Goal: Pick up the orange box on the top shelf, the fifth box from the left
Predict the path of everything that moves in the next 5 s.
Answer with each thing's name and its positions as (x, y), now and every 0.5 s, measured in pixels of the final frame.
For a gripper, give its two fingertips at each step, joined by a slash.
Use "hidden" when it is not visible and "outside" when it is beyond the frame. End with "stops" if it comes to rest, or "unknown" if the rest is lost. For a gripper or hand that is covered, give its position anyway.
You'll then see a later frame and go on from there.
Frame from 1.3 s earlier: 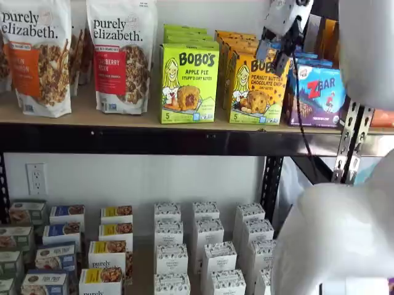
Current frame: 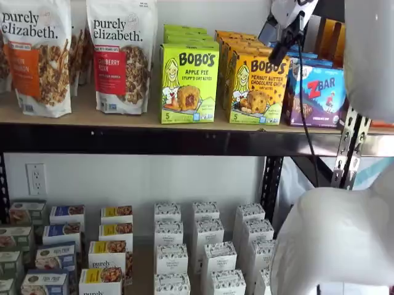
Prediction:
robot gripper: (263, 43)/(274, 64) (262, 42)/(273, 62) (259, 42)/(270, 62) (255, 46)/(266, 65) (253, 51)/(263, 70) (249, 53)/(260, 73) (246, 57)/(256, 77) (246, 59)/(255, 79) stops

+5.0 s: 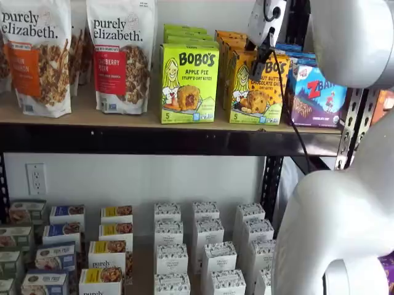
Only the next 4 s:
orange Bobo's peanut butter chocolate chip box: (257, 87) (257, 87) (257, 87) (257, 88) (257, 88) (258, 86) (262, 82) (272, 79) (283, 84)
robot gripper: (246, 60)/(255, 80) (246, 60)/(255, 80) (247, 65)/(254, 81) (248, 68)/(253, 82) (249, 71)/(252, 82) (250, 71)/(253, 82) (252, 66)/(255, 77) (262, 60)/(266, 72) (273, 64)/(277, 76)

